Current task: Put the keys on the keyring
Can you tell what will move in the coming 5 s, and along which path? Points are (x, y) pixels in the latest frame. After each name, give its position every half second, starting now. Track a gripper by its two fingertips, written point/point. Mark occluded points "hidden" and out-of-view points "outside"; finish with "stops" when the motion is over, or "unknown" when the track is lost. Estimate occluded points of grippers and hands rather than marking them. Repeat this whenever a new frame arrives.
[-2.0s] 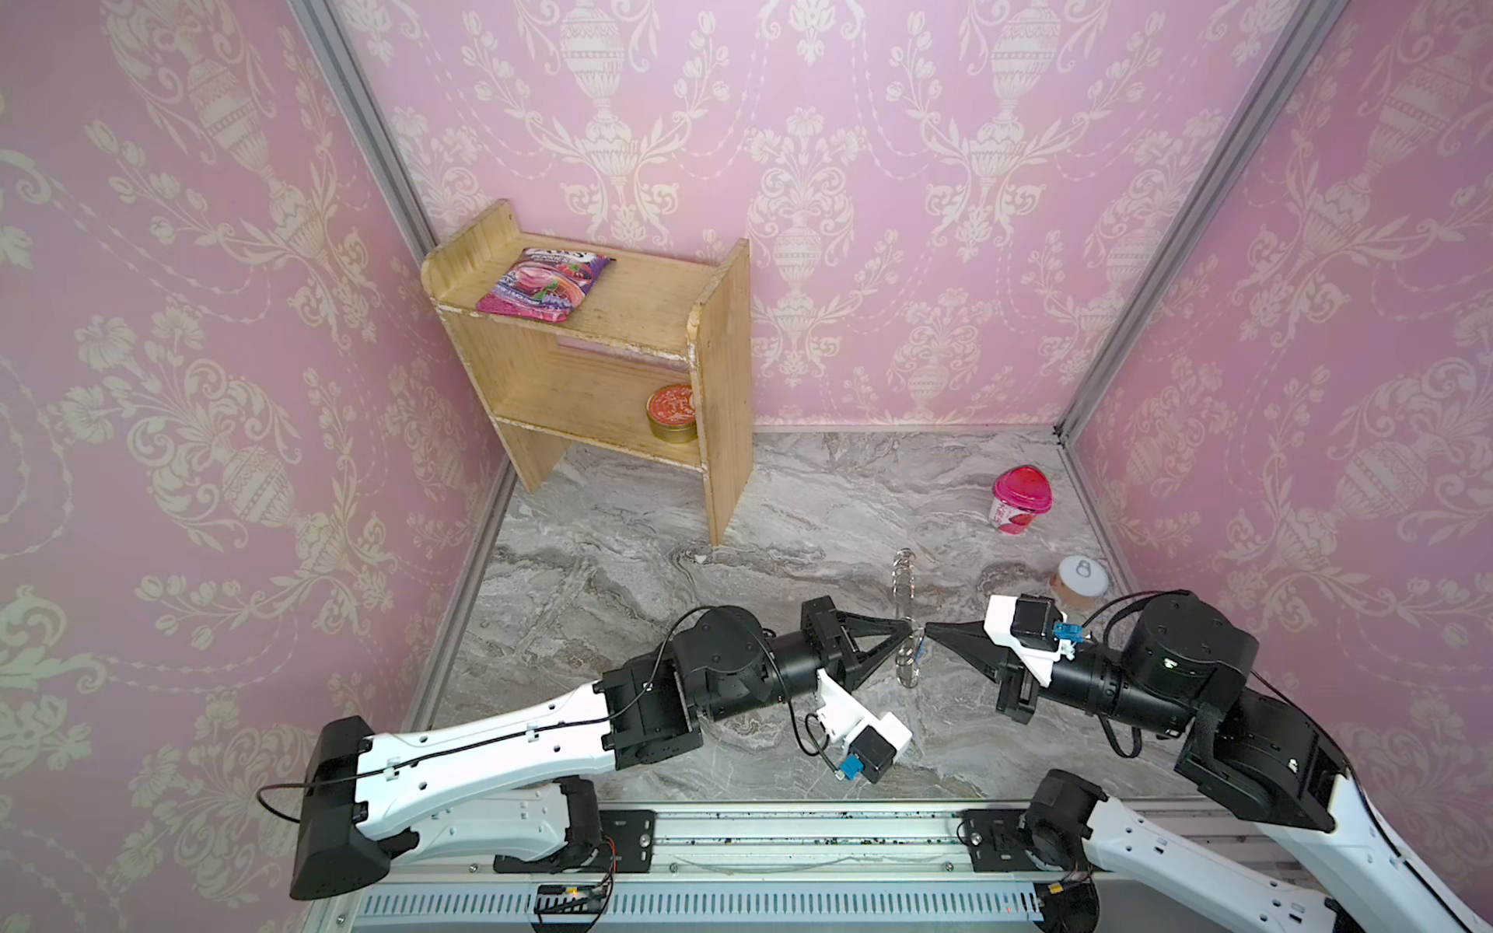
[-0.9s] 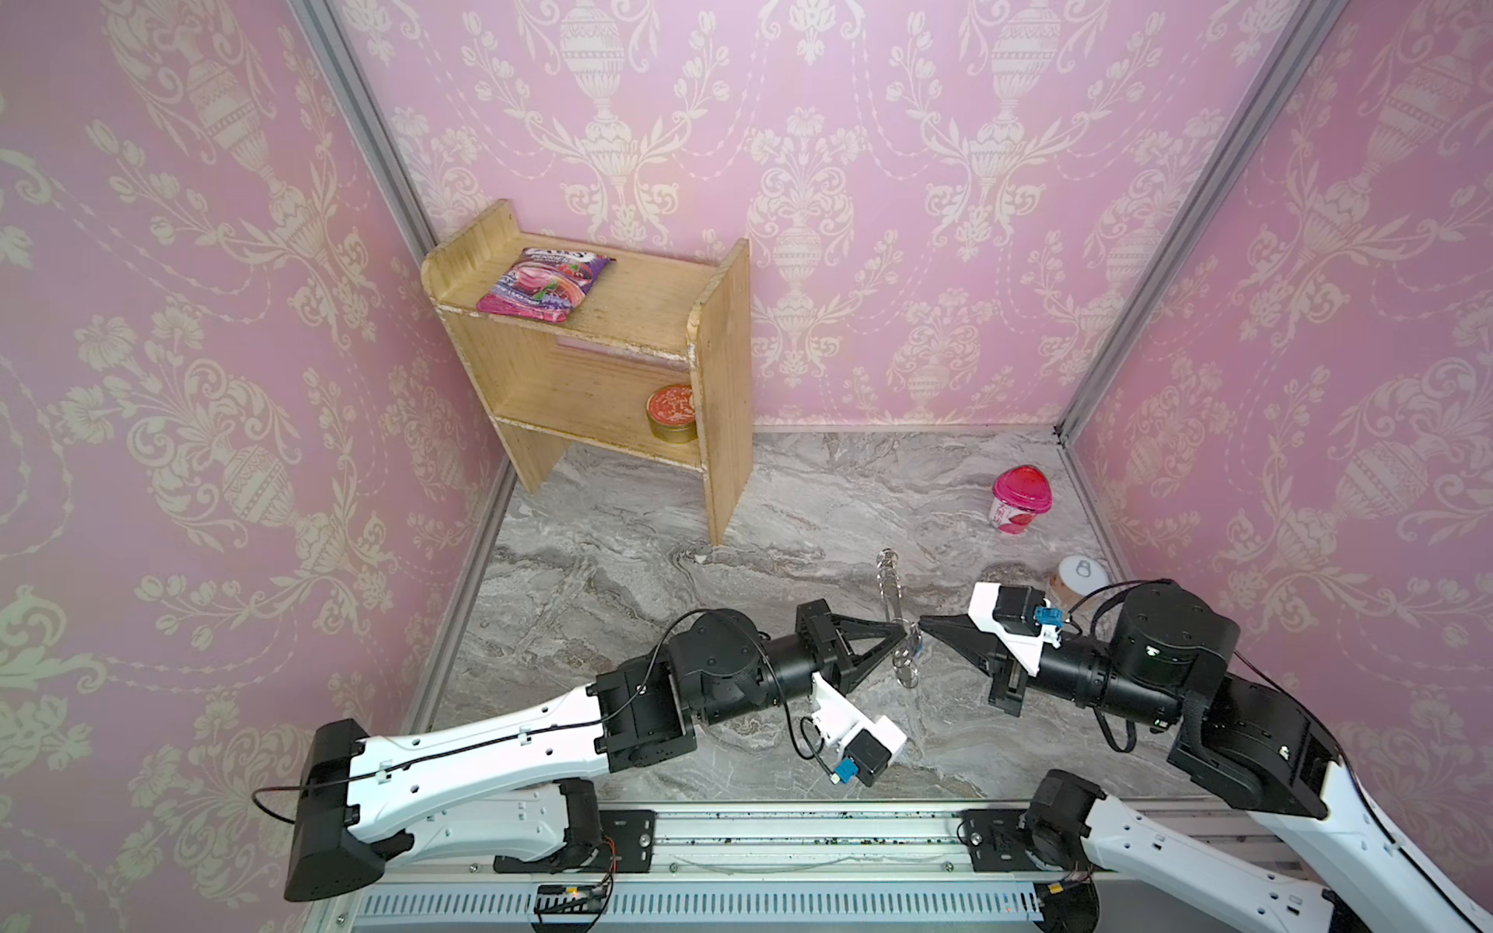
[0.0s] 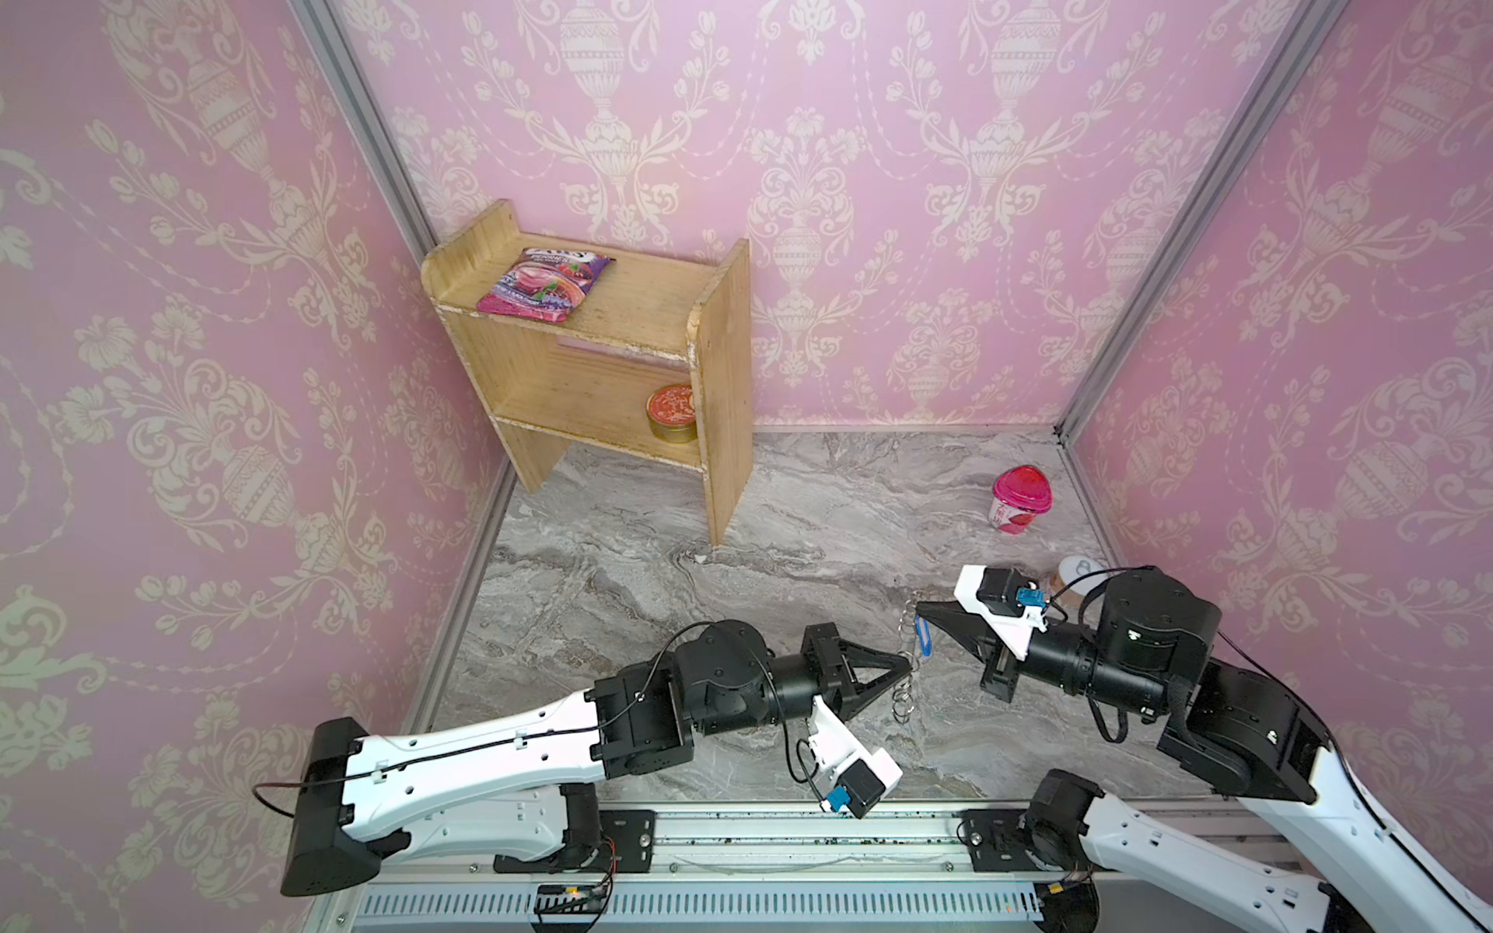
metal keyring holder with small rings: (905, 662) (896, 653) (870, 632) (878, 632) (889, 632) (889, 628) (817, 667) (811, 662) (811, 645) (819, 630) (821, 630)
key with blue tag: (921, 632) (940, 651) (945, 655) (943, 648) (946, 640) (938, 635) stops
robot's left gripper: (907, 666)/(907, 666) (896, 657)/(896, 657) (882, 623)/(882, 624) (893, 624)/(893, 624) (895, 611)/(895, 612) (892, 600)/(892, 601) (838, 634)/(838, 634) (813, 664)/(814, 665) (781, 651)/(794, 668) (748, 613)/(790, 653) (790, 647)/(820, 676)
robot's right gripper: (915, 607)/(915, 607) (941, 637)/(941, 636) (950, 647)/(950, 647) (947, 639)/(948, 639) (953, 631)/(953, 631) (946, 621)/(946, 621) stops

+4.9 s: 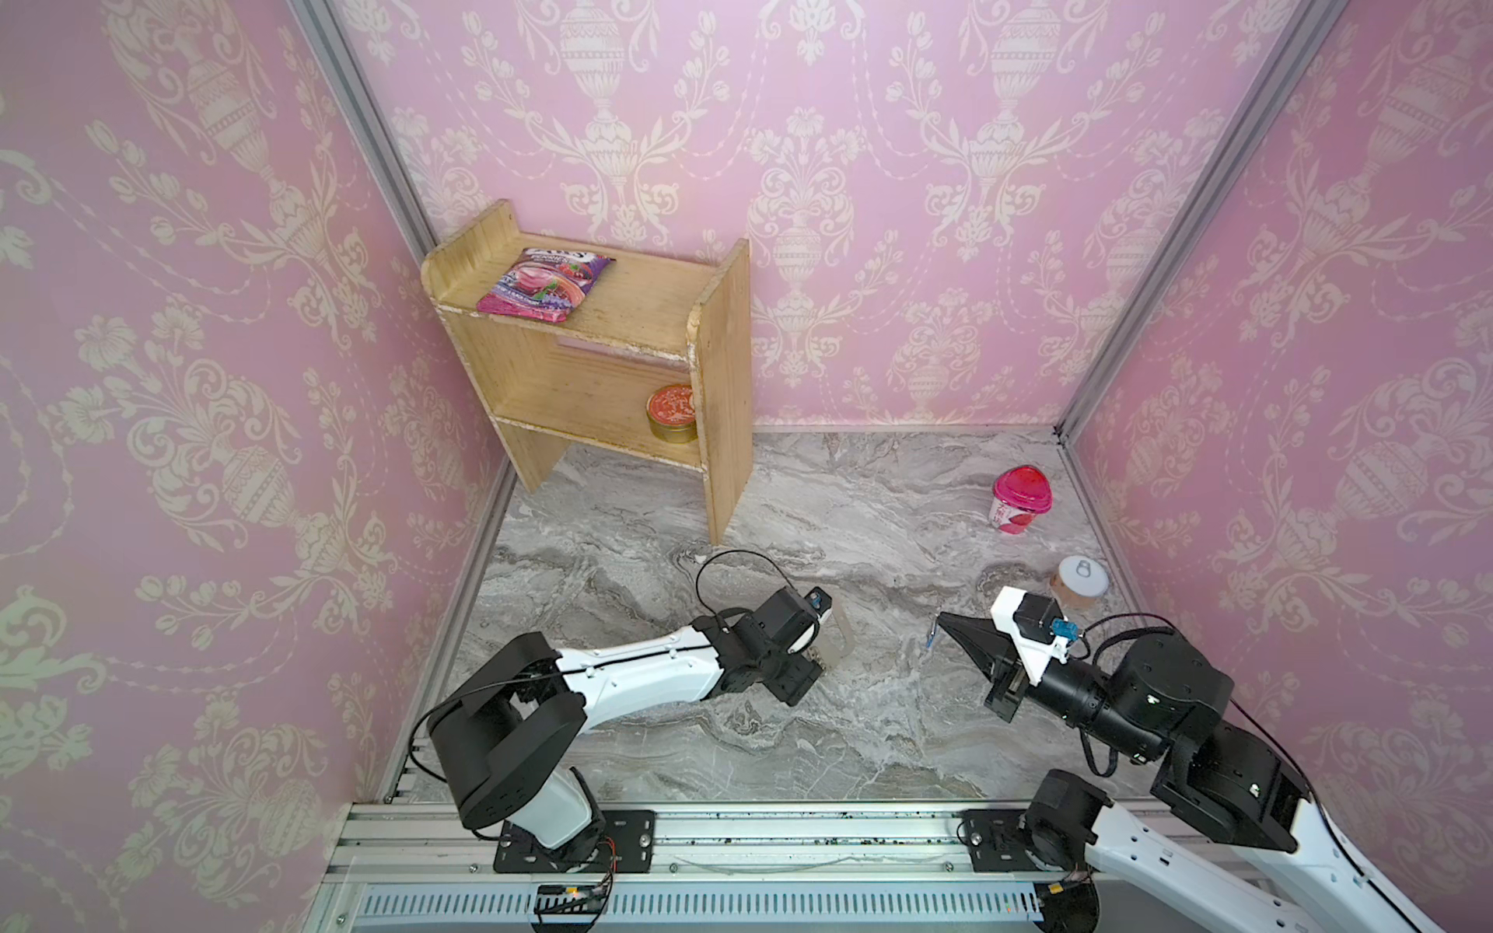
robot's left gripper: (778, 643)/(812, 675) (820, 653)/(837, 671) (824, 656)/(832, 663) (801, 652)/(808, 658) (799, 641)/(825, 663) (794, 630)/(824, 656) (781, 626)/(810, 652) (763, 603)/(792, 629) (768, 642)/(790, 653) (763, 647)/(785, 647) (768, 656)/(780, 648)

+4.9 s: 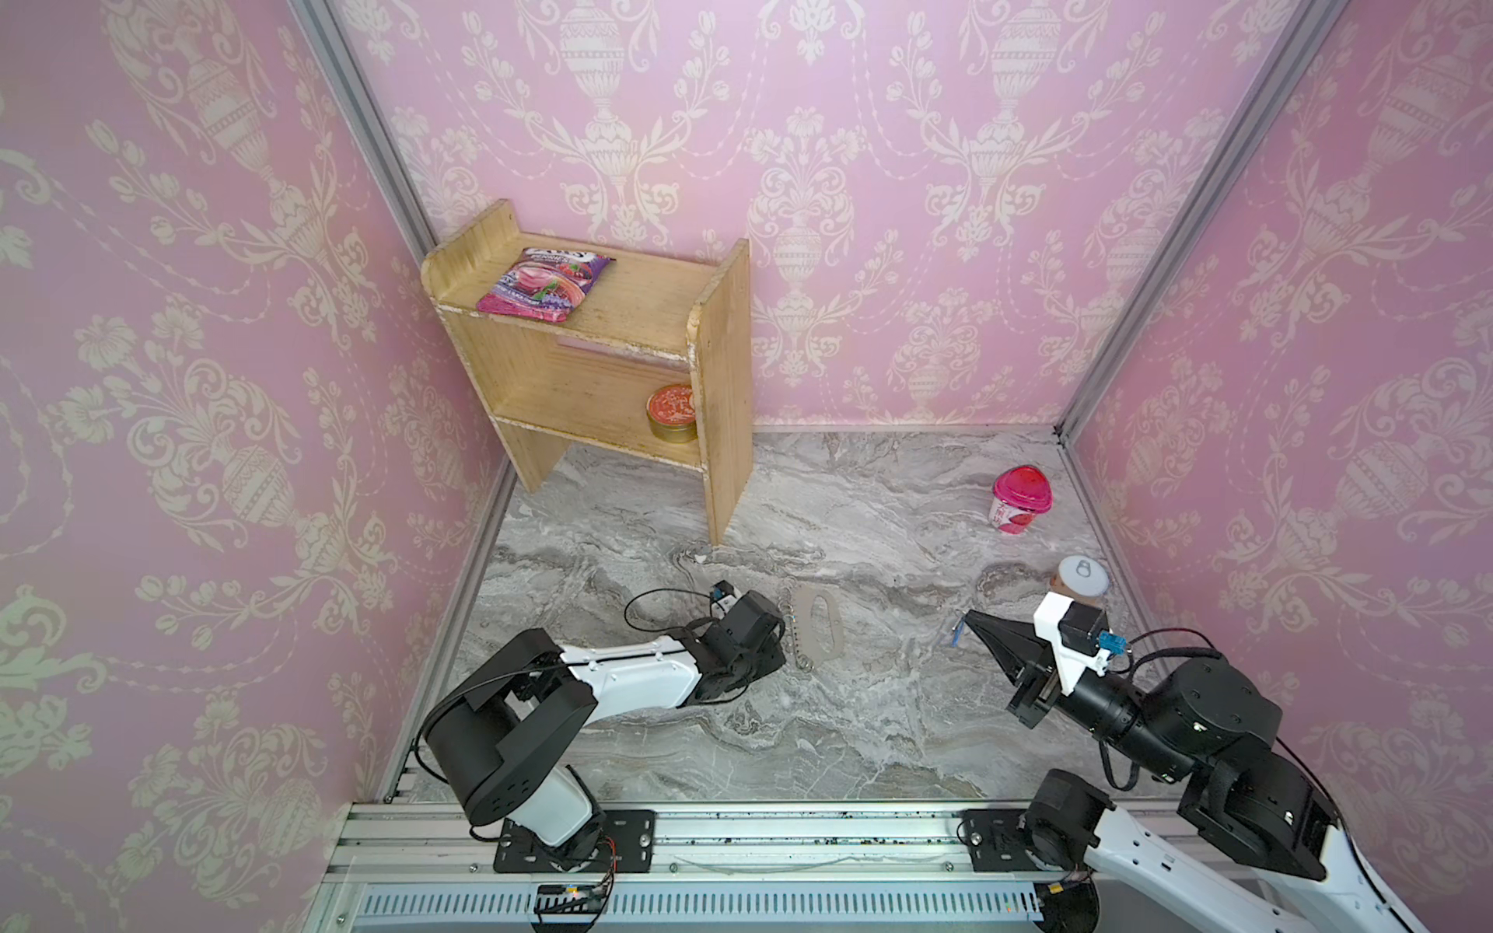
metal keyring holder with small rings: (814, 625) (814, 625) (814, 625) (815, 625) (817, 625) (817, 625) (806, 588) (821, 587) (842, 603) (856, 643) (860, 649)
key with blue tag: (956, 630) (956, 630) (958, 630) (961, 630) (963, 630) (966, 628) (970, 634) (934, 634) (900, 635) stops
robot's left gripper: (764, 657)/(777, 650) (778, 653)/(786, 644) (782, 652)/(788, 644) (785, 660)/(790, 652) (789, 659)/(796, 648) (796, 656)/(798, 651) (794, 588)/(794, 588) (804, 570)/(805, 570) (840, 582)/(840, 583) (859, 606)/(859, 607) (869, 622)/(869, 623)
robot's right gripper: (964, 615)/(964, 615) (966, 616)/(966, 616) (966, 616)/(966, 616) (969, 616)/(969, 616) (971, 616)/(971, 616) (973, 614)/(973, 614) (978, 619)/(978, 619) (922, 618)/(922, 618) (908, 621)/(908, 621) stops

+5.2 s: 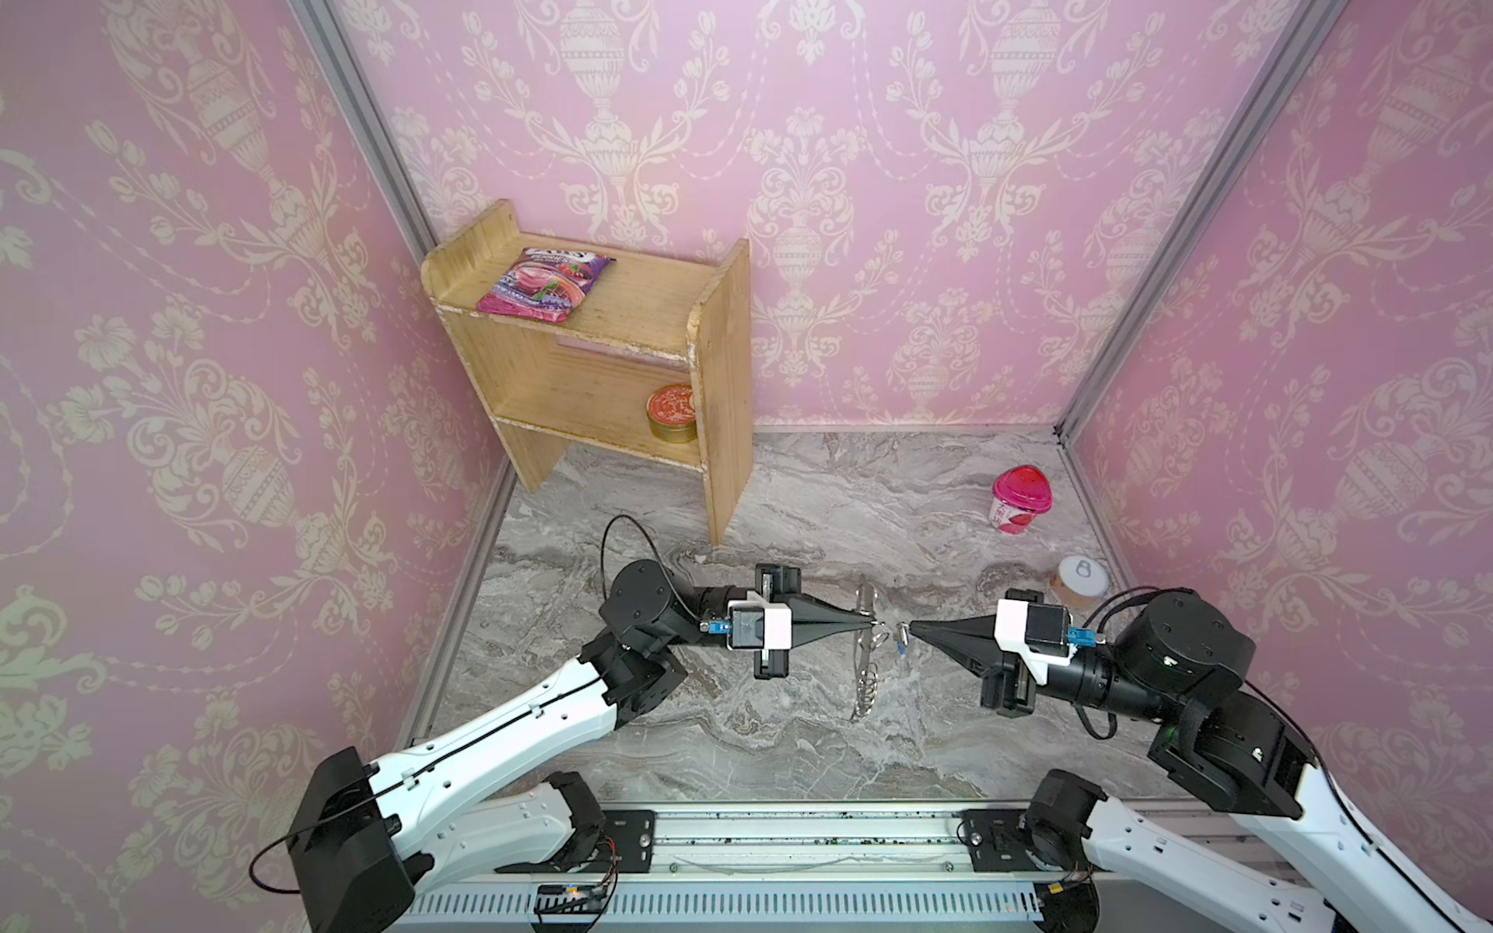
metal keyring holder with small rings: (863, 648) (858, 628) (846, 618) stops
key with blue tag: (903, 637) (901, 628) (894, 612) (879, 599) (872, 595) stops
robot's left gripper: (872, 621)/(872, 622) (870, 597)/(870, 597) (853, 579)/(853, 580) stops
robot's right gripper: (907, 627)/(907, 627) (905, 624)/(905, 624) (899, 597)/(899, 597) (887, 586)/(887, 586) (879, 582)/(879, 582) (879, 581)/(879, 581) (878, 577)/(878, 577) (879, 576)/(879, 576) (881, 572)/(881, 572) (875, 575)/(875, 575) (870, 580)/(870, 580)

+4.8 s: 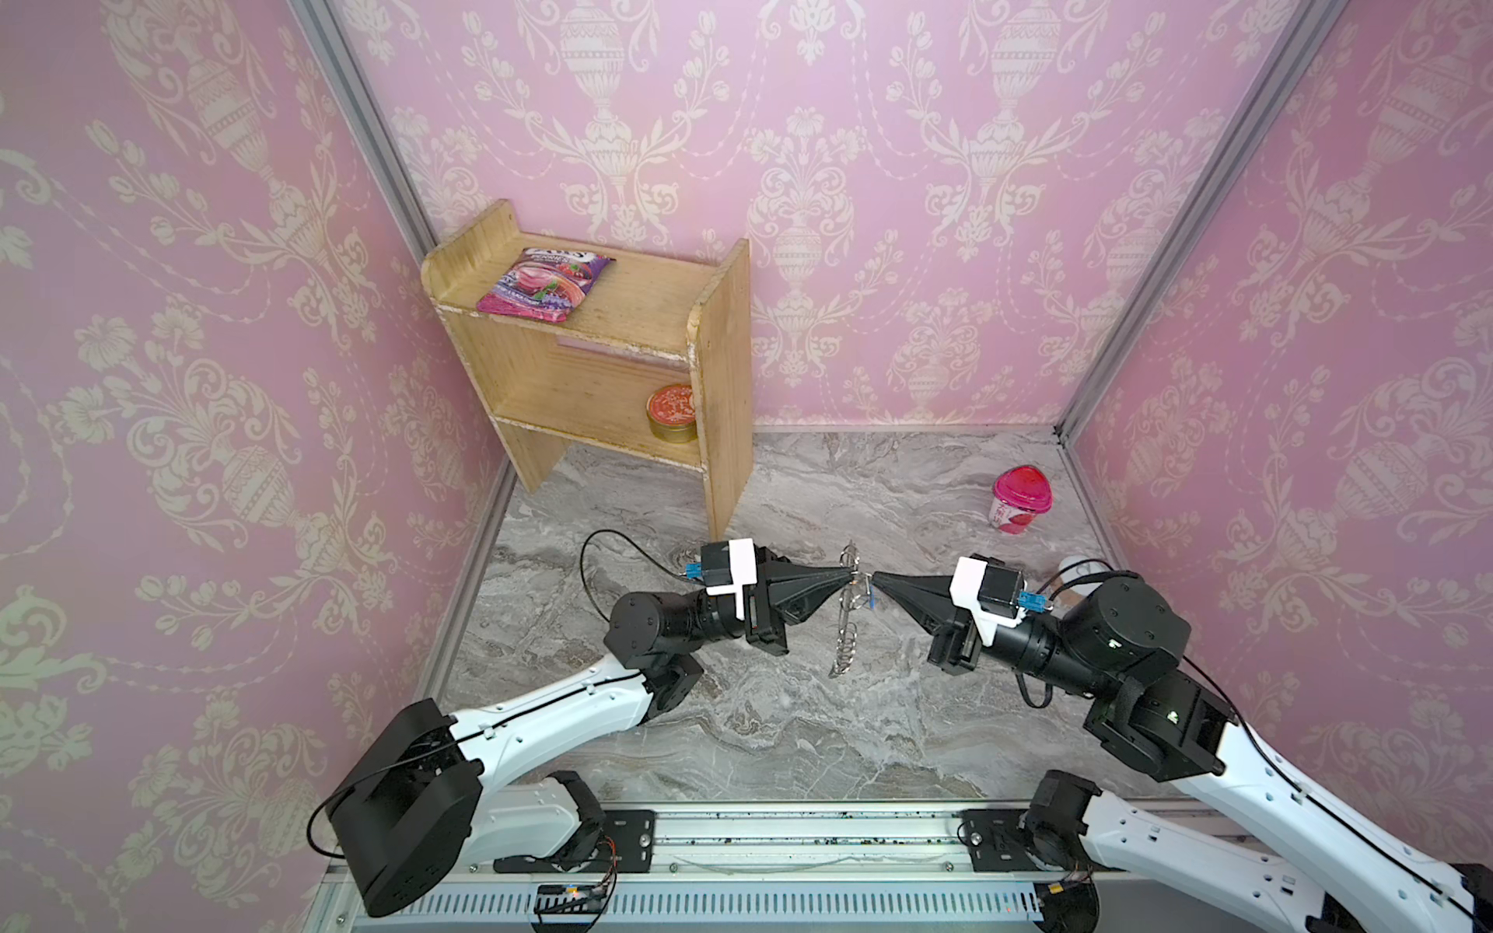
robot's left gripper: (850, 574)/(850, 575) (845, 575)/(845, 576) (841, 578)/(842, 578) (839, 577)/(839, 577) (841, 582)/(841, 583) (841, 585)/(841, 586) (841, 585)/(841, 586) (842, 587)/(842, 588) (842, 588)/(843, 589) (839, 589)/(840, 596) (829, 567)/(841, 614)
robot's right gripper: (871, 577)/(871, 577) (867, 584)/(867, 584) (850, 602)/(850, 601) (856, 637)/(862, 608) (880, 578)/(884, 568) (861, 585)/(865, 571) (854, 598)/(857, 582) stops

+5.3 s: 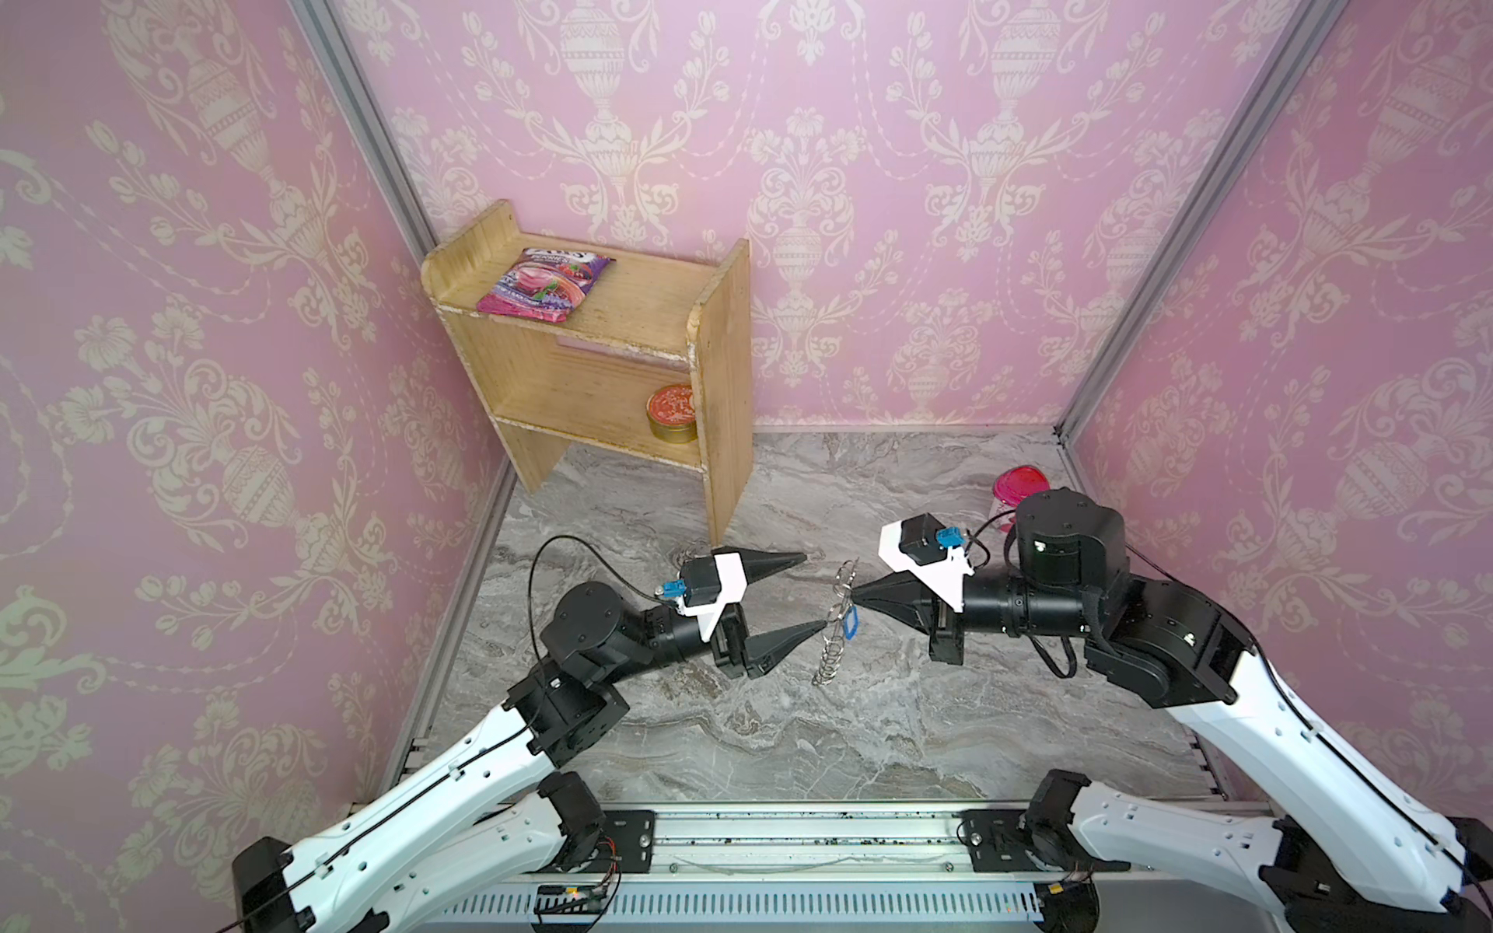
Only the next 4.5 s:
metal keyring holder with small rings: (835, 620) (834, 649) (836, 660) (837, 660) (836, 654) (833, 646) (831, 616) stops
key with blue tag: (849, 618) (846, 648) (847, 659) (847, 660) (845, 650) (842, 634) (844, 609) stops
robot's left gripper: (804, 559)/(824, 622) (825, 600)/(832, 631) (840, 614)/(842, 636) (842, 621)/(843, 639) (842, 633)/(842, 634) (835, 614)/(835, 614) (832, 582)/(832, 582) stops
robot's right gripper: (853, 596)/(853, 596) (855, 629)/(855, 629) (853, 639)/(853, 638) (853, 638)/(853, 638) (854, 638)/(854, 638) (863, 641)/(866, 609) (859, 621)/(866, 591) (855, 604)/(862, 578) (848, 592)/(853, 576) (848, 586)/(848, 585)

